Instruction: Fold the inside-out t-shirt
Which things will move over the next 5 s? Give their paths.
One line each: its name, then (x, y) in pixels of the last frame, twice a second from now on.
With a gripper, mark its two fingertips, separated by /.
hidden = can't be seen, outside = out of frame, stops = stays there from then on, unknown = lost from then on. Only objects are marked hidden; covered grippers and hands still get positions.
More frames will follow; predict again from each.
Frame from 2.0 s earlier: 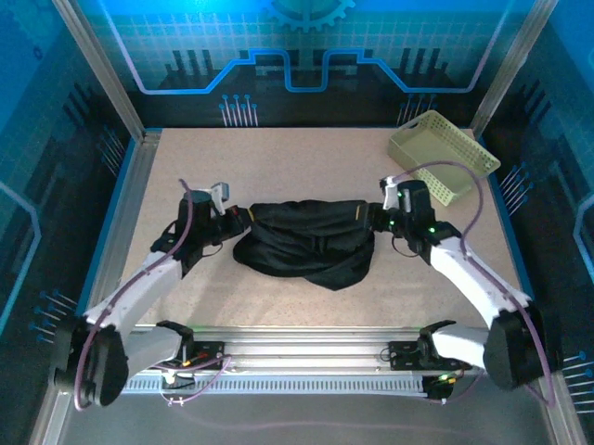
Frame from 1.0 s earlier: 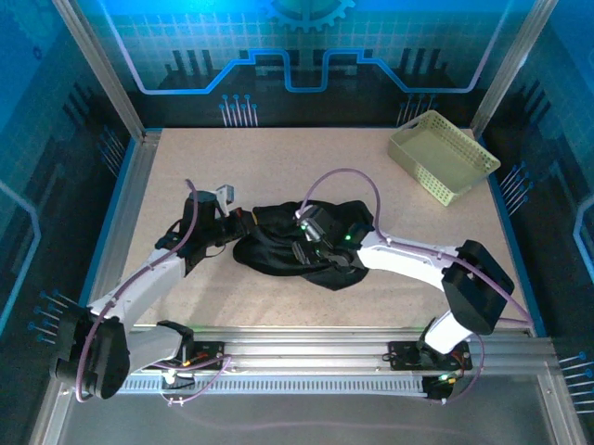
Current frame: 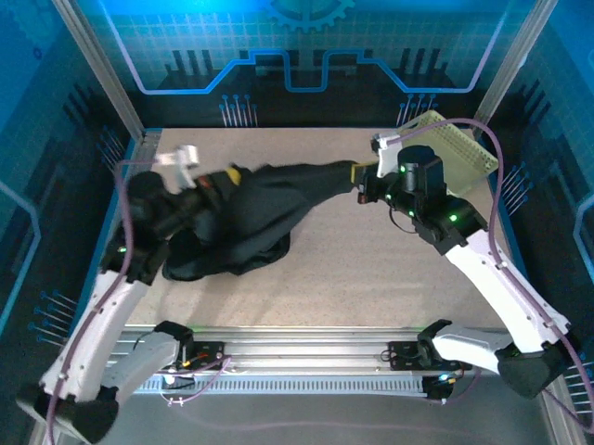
black t-shirt: (251, 218) (290, 248) (288, 248) (286, 246) (305, 229) (308, 225) (306, 225) (304, 224) (286, 200) (283, 238) (282, 243)
robot's left gripper: (235, 172)/(235, 172) (280, 253)/(298, 251) (225, 231)/(253, 224) (229, 205)/(229, 205) (236, 193)/(237, 193) (247, 254)/(247, 254) (246, 254)/(247, 254) (240, 240)/(240, 240) (194, 147)/(195, 147) (248, 281)/(248, 281) (245, 281)/(247, 279)
robot's right gripper: (356, 168)/(357, 168) (403, 220)/(403, 221) (401, 219)/(401, 219) (410, 206)/(411, 206) (415, 212)/(425, 217) (329, 231)/(352, 229) (313, 242)/(327, 239) (321, 234)/(322, 234) (357, 139)/(358, 139) (374, 272)/(383, 272) (318, 245)/(336, 241)

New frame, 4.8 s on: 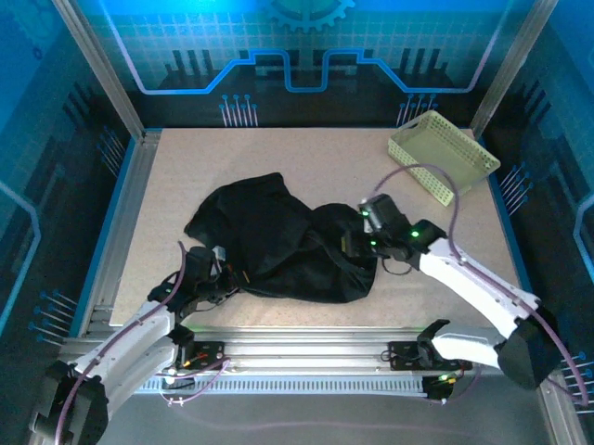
robot's left gripper: (247, 280)/(247, 280) (230, 271)/(244, 263) (255, 250)/(286, 254) (280, 240)/(291, 244) (293, 243)/(294, 243) (285, 240)/(285, 240) (285, 240)/(285, 240) (277, 237)/(277, 237) (261, 231)/(285, 235) (274, 245)/(297, 251) (287, 246)/(287, 246)
robot's right gripper: (350, 243)/(368, 242) (317, 248)/(334, 243) (327, 228)/(327, 228) (338, 223)/(339, 223) (334, 197)/(351, 195) (310, 252)/(325, 246) (297, 256)/(308, 251) (305, 247)/(306, 247) (310, 232)/(311, 232) (305, 233)/(306, 233) (310, 230)/(310, 230)

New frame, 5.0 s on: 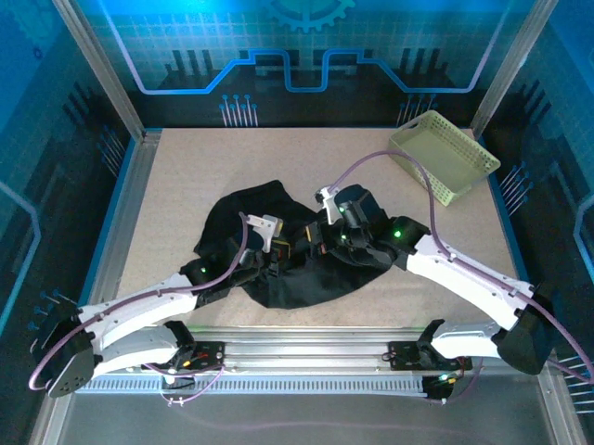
robot's left gripper: (287, 246)/(287, 246) (293, 247)/(293, 247) (289, 241)/(290, 241) (287, 240)/(288, 240) (283, 233)/(285, 233) (270, 237)/(292, 249) (290, 240)/(295, 241) (294, 243)/(294, 243) (296, 244)/(296, 244) (280, 241)/(280, 241) (288, 245)/(294, 247)
robot's right gripper: (310, 229)/(311, 229) (317, 216)/(318, 216) (310, 242)/(323, 234) (296, 255)/(309, 243) (300, 239)/(301, 238) (292, 215)/(292, 215) (295, 218)/(297, 218) (320, 233)/(340, 226) (305, 245)/(311, 242) (331, 229)/(332, 229) (343, 242)/(344, 242)

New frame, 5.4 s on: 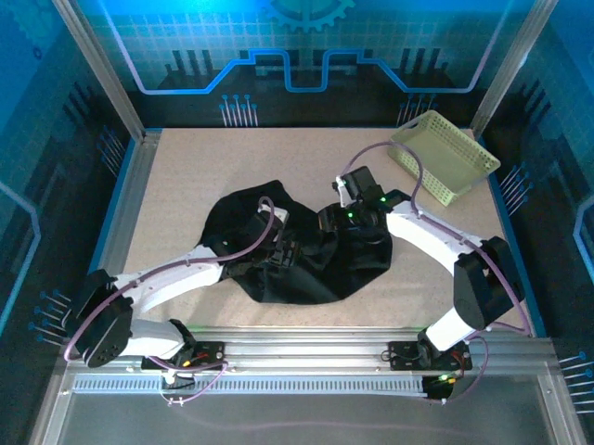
robot's left gripper: (266, 237)/(293, 246) (283, 235)/(311, 256) (292, 225)/(313, 244) (279, 206)/(295, 214) (272, 211)/(292, 218) (266, 215)/(288, 222) (261, 219)/(284, 226) (261, 222)/(284, 228) (273, 230)/(299, 242) (281, 226)/(299, 234) (272, 209)/(284, 212)
robot's right gripper: (325, 222)/(342, 219) (334, 224)/(353, 220) (338, 225)/(359, 222) (327, 236)/(347, 230) (308, 247)/(323, 238) (310, 239)/(324, 231) (313, 243)/(328, 235) (326, 236)/(327, 235) (328, 219)/(328, 219) (331, 223)/(332, 222) (333, 226)/(334, 226)

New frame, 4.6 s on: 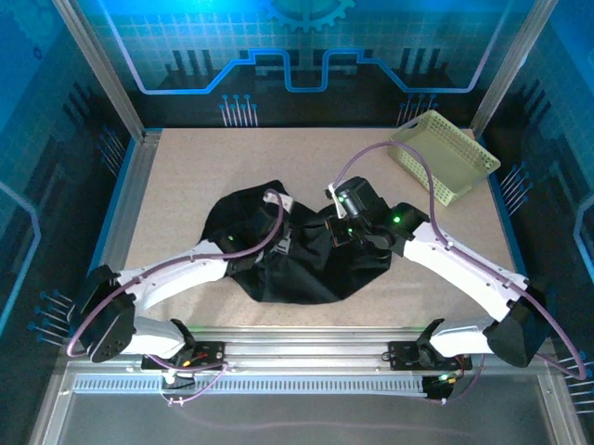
black t-shirt: (291, 245) (291, 242) (294, 243) (303, 240) (305, 240) (309, 239) (316, 231) (324, 233) (328, 243) stops
robot's left gripper: (276, 222)/(291, 226) (274, 211)/(283, 214) (286, 216)/(295, 220) (202, 241)/(226, 233) (200, 256)/(217, 248) (212, 250)/(212, 250) (201, 200)/(202, 200) (218, 201)/(218, 201) (220, 211)/(229, 207) (222, 225)/(237, 217) (231, 223)/(238, 219)
robot's right gripper: (333, 224)/(333, 224) (337, 224)/(337, 223) (359, 212)/(360, 212) (411, 218)/(411, 218) (415, 221)/(416, 221) (421, 221)/(421, 221) (454, 193)/(455, 193) (442, 199)/(442, 199) (433, 205)/(433, 206) stops

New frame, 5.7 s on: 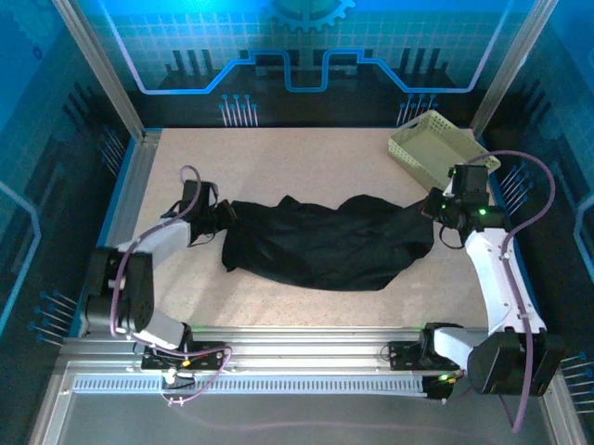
black t-shirt: (327, 243) (332, 207) (334, 177) (317, 168) (328, 147) (342, 179) (321, 225) (310, 240) (310, 236) (312, 228) (314, 221)
robot's left gripper: (231, 216)/(232, 216) (183, 169)/(184, 169) (150, 152)/(150, 151) (177, 131)/(177, 130) (142, 97)/(142, 97) (119, 116)/(119, 116) (182, 133)/(182, 133) (188, 154)/(207, 137) (207, 195)/(227, 179) (216, 224)/(235, 208) (219, 209)/(236, 193)
robot's right gripper: (430, 204)/(431, 204) (472, 153)/(473, 154) (532, 97)/(532, 98) (456, 97)/(457, 97) (510, 59)/(511, 59) (579, 73)/(580, 73) (443, 63)/(444, 64) (363, 99)/(388, 104) (379, 149)/(405, 156) (362, 219)/(385, 227) (366, 192)/(386, 201)

